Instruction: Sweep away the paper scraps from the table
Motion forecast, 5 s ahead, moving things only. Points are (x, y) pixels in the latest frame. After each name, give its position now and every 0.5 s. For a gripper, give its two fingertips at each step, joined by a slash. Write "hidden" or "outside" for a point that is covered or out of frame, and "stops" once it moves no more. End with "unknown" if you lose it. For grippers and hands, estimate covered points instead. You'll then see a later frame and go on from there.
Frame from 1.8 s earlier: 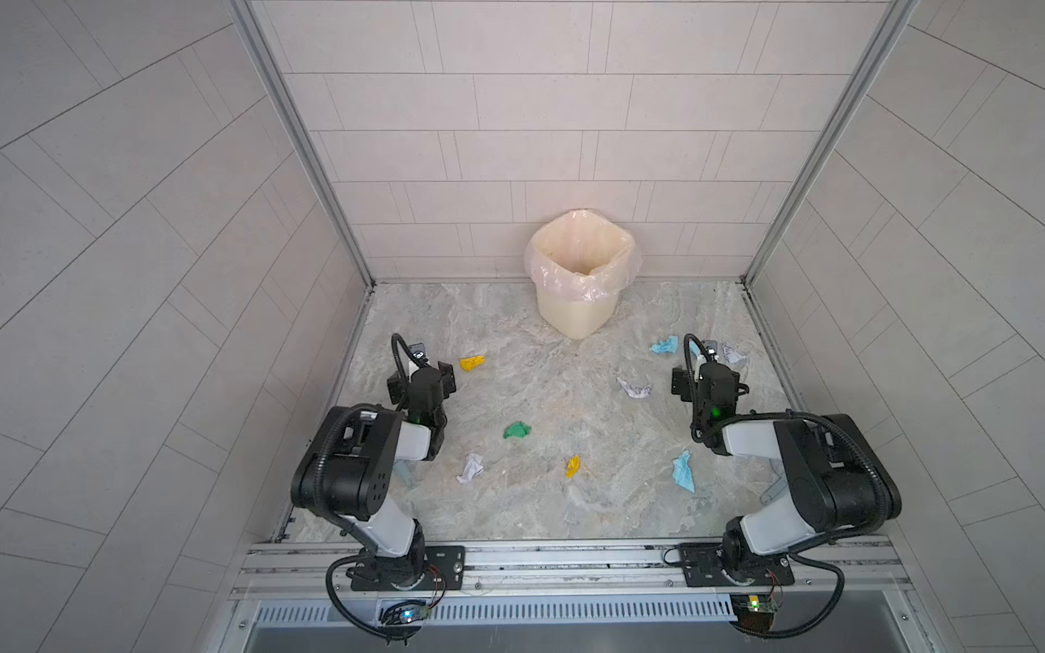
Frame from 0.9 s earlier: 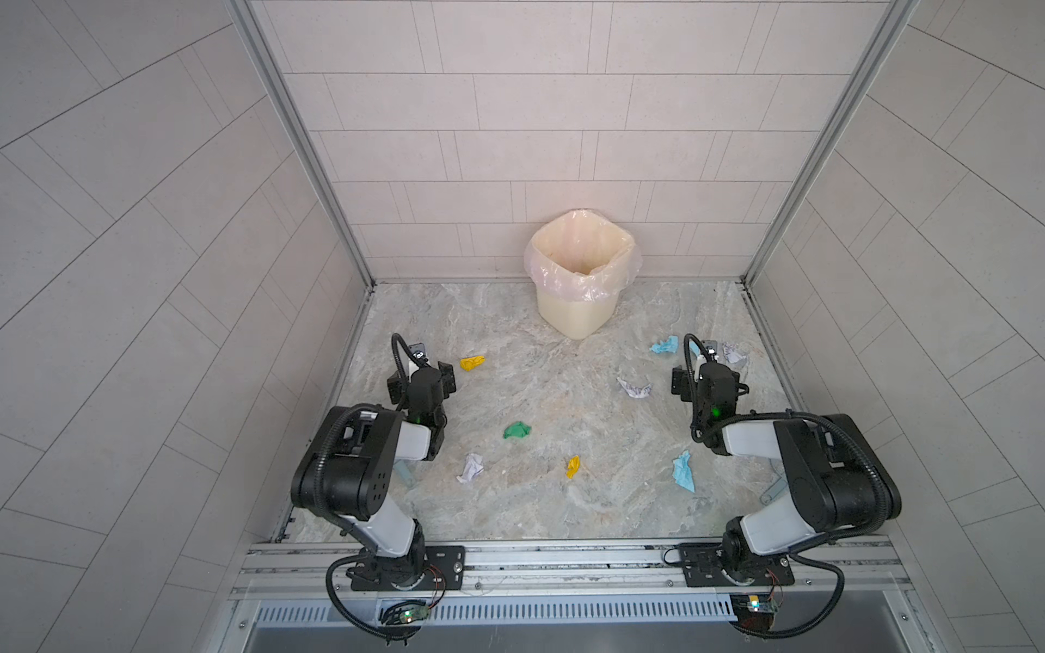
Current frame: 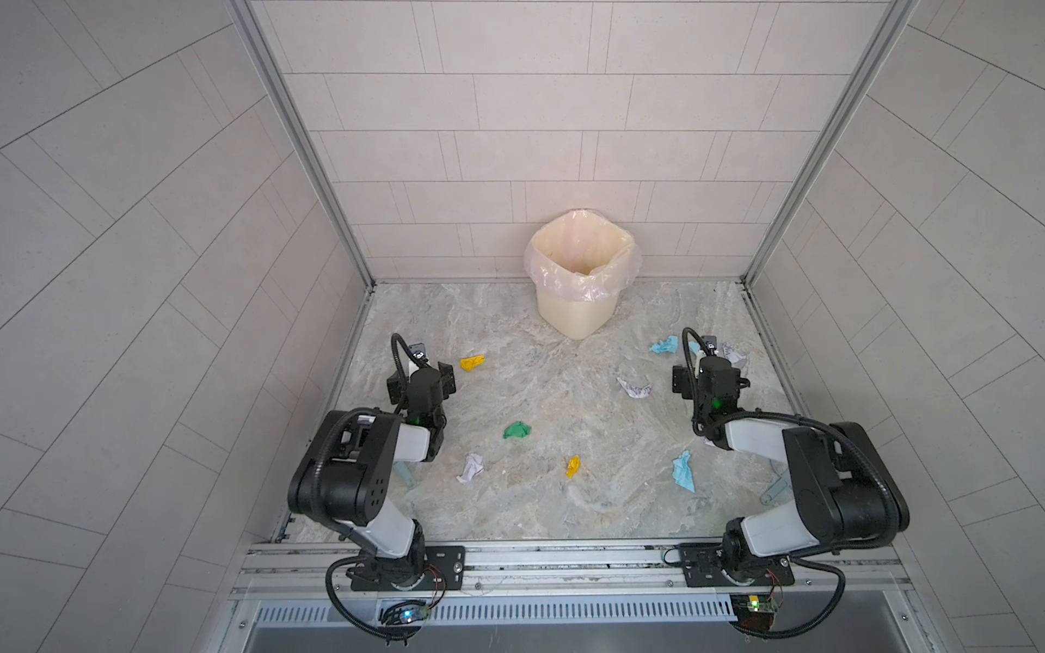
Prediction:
cream trash bin with plastic liner: (581, 273) (581, 273) (581, 273) (576, 274) (545, 279) (536, 282) (532, 282) stops
left gripper: (397, 377)/(447, 366) (415, 355)/(463, 350) (427, 338)/(474, 337) (423, 332)/(472, 329) (423, 310)/(472, 304) (450, 264)/(488, 261) (473, 266)/(499, 264) (485, 278)/(500, 276) stops
right gripper: (678, 371)/(745, 382) (648, 281)/(681, 295) (620, 218)/(627, 234) (593, 230)/(604, 244) (565, 248)/(580, 260) (575, 252)/(587, 264) (597, 262)/(608, 276) (609, 279)/(620, 294) stops

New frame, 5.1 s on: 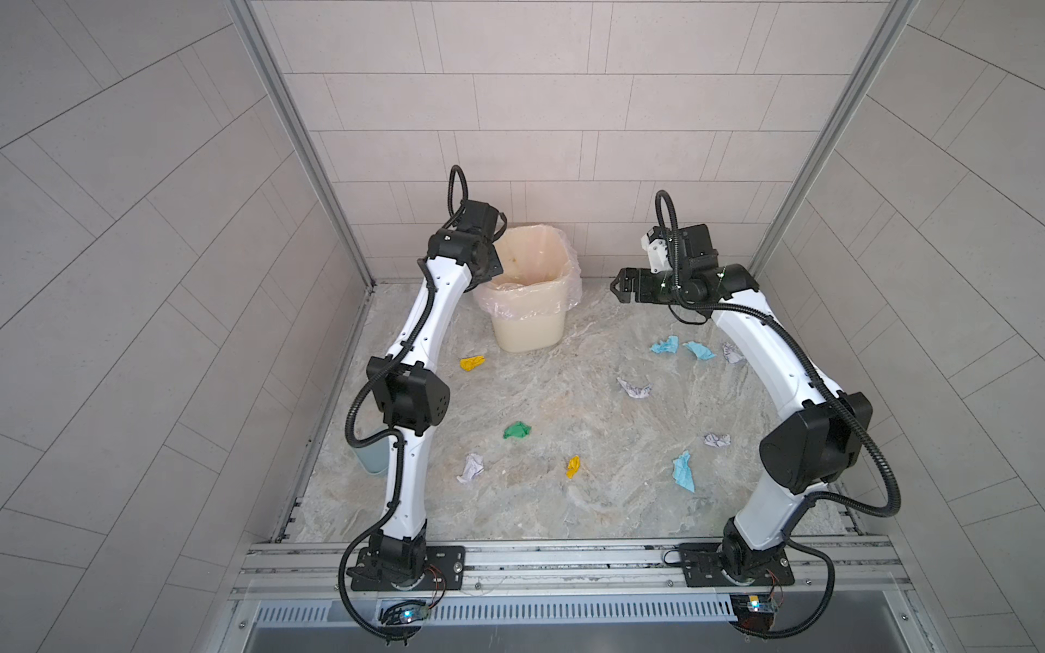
cream trash bin with plastic liner: (526, 286) (485, 282) (473, 285) (465, 282) stops
left gripper: (483, 276)/(491, 274) (446, 274)/(454, 273) (435, 274)/(443, 273) (427, 277)/(440, 274) (412, 268)/(443, 261) (449, 291)/(484, 288) (503, 321)/(533, 320) (533, 332)/(556, 330) stops
right gripper: (611, 284)/(622, 299) (611, 284)/(622, 299) (611, 284)/(622, 299) (611, 284)/(622, 299) (621, 289)/(631, 303) (682, 358)/(714, 386) (740, 424)/(785, 469) (758, 451)/(796, 494) (762, 462)/(793, 497) (766, 467)/(788, 492) (771, 470)/(783, 482)

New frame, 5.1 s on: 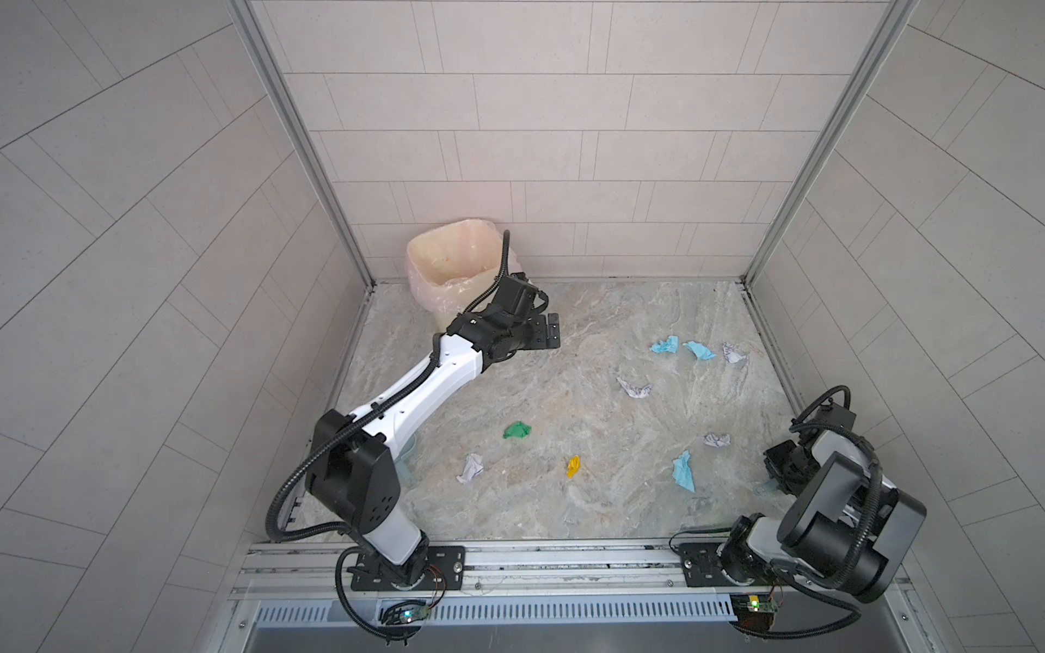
light blue brush with white bristles: (797, 470) hidden (723, 367) (663, 346) (629, 334) (620, 332) (588, 320) (583, 271) (582, 264) stops
left gripper: (537, 333)/(558, 330) (546, 328)/(561, 333) (571, 320)/(582, 332) (594, 317)/(605, 329) (604, 320)/(613, 330) (605, 326)/(611, 332) (581, 313)/(585, 318) (573, 271)/(578, 276) (573, 264)/(578, 269) stops
right gripper: (772, 470)/(782, 480) (765, 442)/(772, 449) (724, 404)/(731, 409) (659, 372)/(666, 377) (627, 359)/(634, 366) (619, 357)/(627, 366) (625, 337)/(637, 353) (618, 300)/(632, 316) (615, 280)/(625, 298) (614, 283)/(618, 289) (612, 284)/(616, 289)

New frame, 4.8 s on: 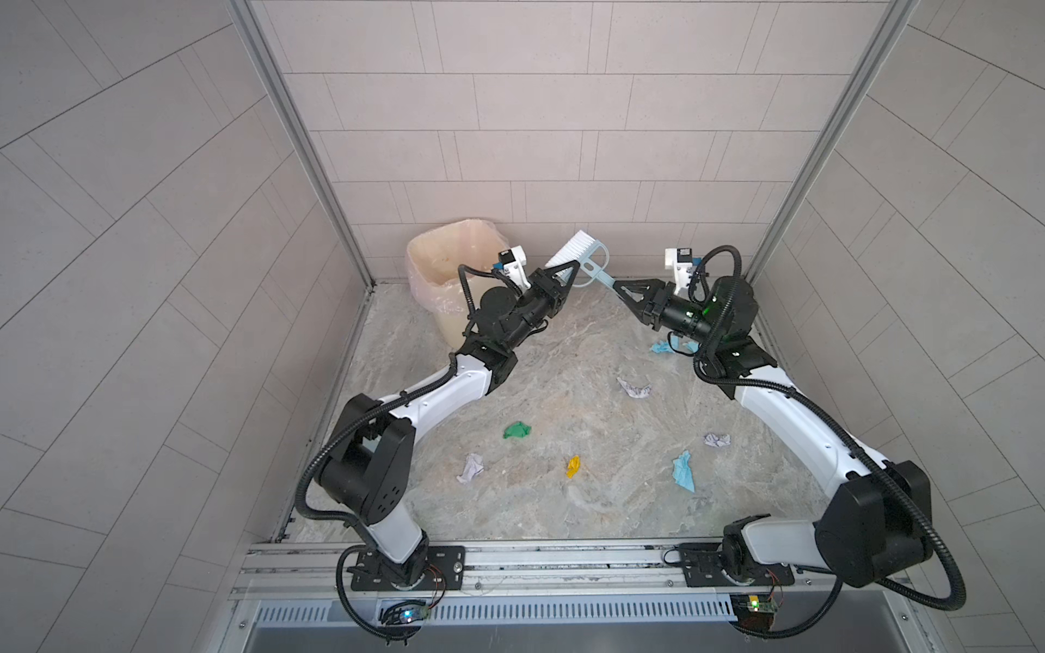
light blue brush with white bristles: (583, 261) (583, 261) (583, 269) (606, 278) (633, 298) (639, 315) (641, 322) stops
left gripper: (575, 261)/(580, 266) (575, 261)/(580, 266) (573, 261)/(581, 265) (542, 278)/(564, 280) (478, 361)/(504, 373) (422, 442)/(458, 422) (395, 493)/(440, 448) (399, 497)/(445, 448) (403, 490)/(442, 448) (403, 483)/(427, 459) (403, 478)/(417, 467)
right gripper: (612, 284)/(616, 289) (612, 284)/(616, 289) (612, 289)/(614, 294) (632, 295)/(634, 300) (659, 312)/(659, 317) (665, 326)/(665, 331) stops

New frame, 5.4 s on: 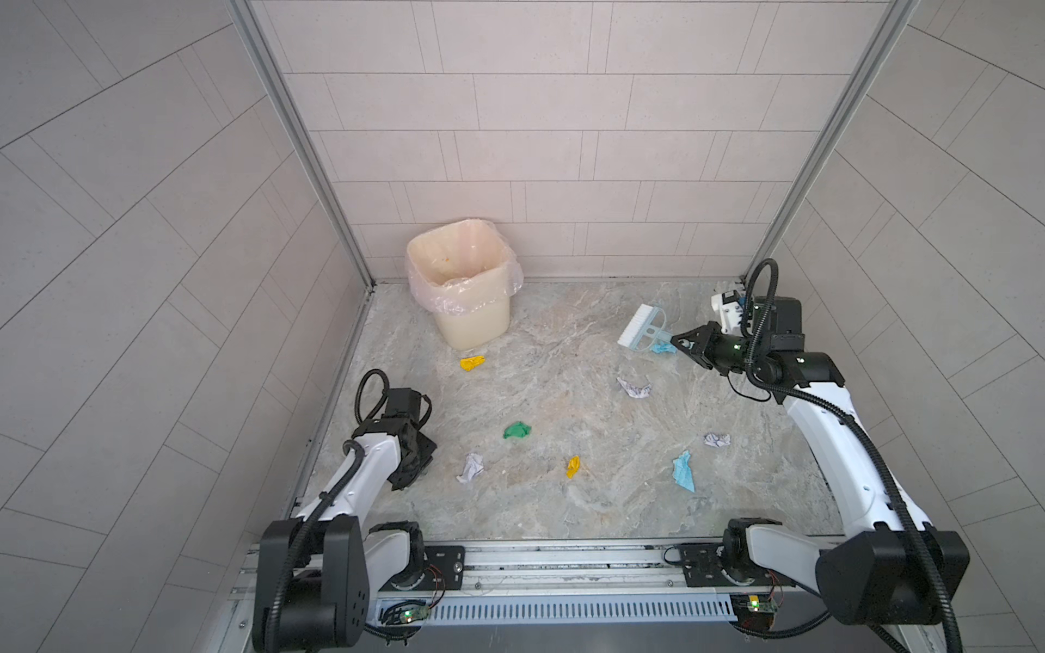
light blue brush with white bristles: (647, 328) (663, 358) (681, 389) (700, 423) (712, 455) (708, 460) (698, 461) (696, 459) (695, 459) (684, 459) (663, 453)
pale blue dustpan: hidden hidden (518, 408) (588, 428) (616, 449) (626, 457) (630, 464) stops
light blue paper scrap: (682, 472) (682, 472) (682, 472) (682, 472) (682, 472) (682, 472) (679, 472) (673, 472) (671, 472) (660, 472) (628, 471)
left gripper: (403, 475)/(413, 469) (429, 439)/(439, 436) (503, 434)/(511, 438) (557, 438)/(562, 444) (582, 448)/(586, 456) (593, 453)/(595, 461) (598, 458)/(599, 466) stops
right gripper: (671, 336)/(671, 341) (684, 359)/(684, 364) (696, 384)/(696, 390) (705, 410)/(707, 416) (713, 438)/(715, 444) (708, 440)/(710, 446) (700, 440)/(702, 447) (698, 437)/(700, 444) (696, 436)/(698, 442) (688, 436)/(690, 442) (674, 434)/(676, 441)

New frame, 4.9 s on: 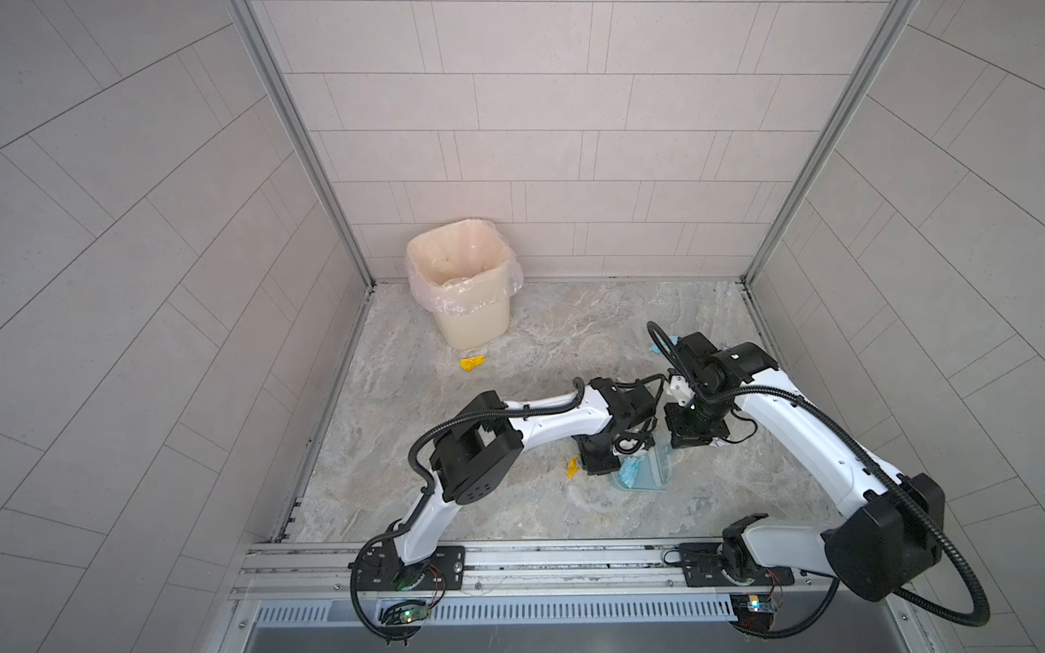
light blue brush with white bristles: (663, 455) (665, 447) (685, 414) (672, 421) (666, 416) (663, 417) (660, 418) (654, 422) stops
pale blue dustpan: (633, 469) (629, 469) (626, 430) (586, 361) (509, 292) (434, 260) hidden (434, 232) (441, 225) stops
light blue paper scrap: (630, 472) (622, 470) (618, 435) (579, 369) (519, 307) hidden hidden hidden hidden hidden hidden
left gripper: (599, 462)/(601, 470) (594, 464)/(596, 472) (586, 437)/(589, 444) (552, 383)/(557, 389) (488, 324)/(497, 326) (425, 291)/(433, 291) (427, 273)/(434, 273) (430, 260)/(436, 263) (423, 245)/(428, 249) (417, 236)/(422, 242) (416, 237)/(421, 243)
right gripper: (673, 436)/(674, 442) (678, 429)/(679, 436) (703, 407)/(704, 412) (690, 414)/(692, 419) (686, 411)/(687, 416) (684, 412)/(686, 417) (682, 415)/(684, 420) stops

